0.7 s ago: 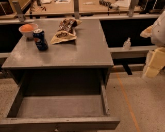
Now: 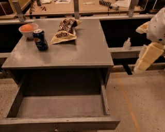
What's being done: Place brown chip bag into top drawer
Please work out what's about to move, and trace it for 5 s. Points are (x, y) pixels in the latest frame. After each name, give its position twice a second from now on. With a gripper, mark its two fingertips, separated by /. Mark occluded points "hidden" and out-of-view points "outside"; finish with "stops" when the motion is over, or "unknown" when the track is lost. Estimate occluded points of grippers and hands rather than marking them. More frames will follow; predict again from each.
brown chip bag: (66, 31) (66, 31) (66, 31) (66, 31) (66, 31) (66, 31) (66, 31) (65, 32) (64, 32) (65, 33) (68, 36)
robot gripper with yellow fingers: (136, 71)/(136, 30) (120, 58)/(122, 31) (104, 46)/(107, 31) (93, 37)/(97, 32) (90, 36)/(94, 31) (80, 36)/(84, 31) (67, 39)/(70, 32) (64, 37)/(67, 32) (61, 36)/(63, 33) (60, 36)/(62, 34) (64, 38)/(66, 36)

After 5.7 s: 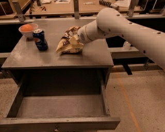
brown chip bag: (72, 41) (71, 43) (68, 50) (64, 58) (62, 61) (62, 66) (61, 77) (63, 82) (67, 89) (63, 86) (63, 86)
robot gripper with yellow fingers: (70, 40)/(71, 39) (68, 43)/(69, 41) (64, 52)/(65, 50) (60, 60)/(61, 58) (58, 65)/(59, 63) (56, 72)/(58, 70) (54, 88)/(55, 86) (55, 95)/(57, 92) (51, 97)/(56, 92) (49, 93)/(55, 88) (55, 83)/(60, 80)

